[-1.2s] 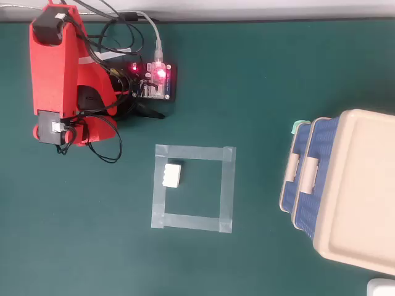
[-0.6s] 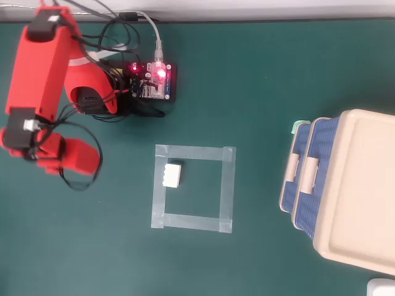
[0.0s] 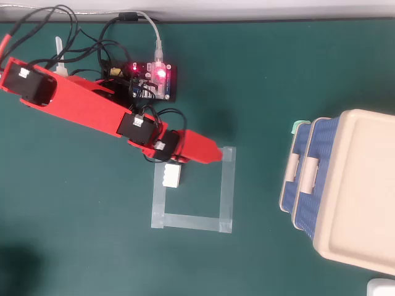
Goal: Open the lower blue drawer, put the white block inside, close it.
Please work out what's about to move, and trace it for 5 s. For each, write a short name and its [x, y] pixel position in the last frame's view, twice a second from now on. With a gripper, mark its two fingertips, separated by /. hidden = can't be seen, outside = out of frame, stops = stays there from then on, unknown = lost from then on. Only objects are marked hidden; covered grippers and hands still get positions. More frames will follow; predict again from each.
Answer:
white block: [172, 175] [172, 175] [172, 175] [172, 175] [172, 175] [172, 175] [172, 175] hidden hidden [172, 175] [179, 188]
blue drawer with beige handle: [331, 175] [331, 175] [331, 175] [330, 175] [314, 172] [273, 163] [266, 162] stops
gripper: [202, 158]/[215, 157] [257, 170]/[262, 165] [288, 174]/[293, 168] [298, 165]/[301, 162] [285, 161]/[288, 160] [221, 156]/[222, 155] [184, 155]/[193, 157] [156, 169]/[174, 166] [160, 175]/[176, 173] [165, 177]/[180, 175] [170, 179]/[179, 178]

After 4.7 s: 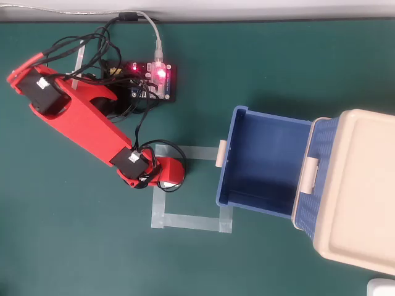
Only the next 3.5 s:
white block: [172, 175] [183, 197] [223, 177] [256, 162] [261, 163] [285, 167] hidden hidden
blue drawer with beige handle: [266, 162] [266, 162] [266, 162] [266, 162] [274, 164] [308, 171] [318, 173] [329, 175]
gripper: [170, 174]/[179, 173] [183, 192]/[191, 192] [254, 163]/[263, 163] [201, 149]/[218, 148] [186, 148]/[206, 147] [245, 163]/[264, 163] [258, 178]/[278, 179] [90, 162]/[111, 163]

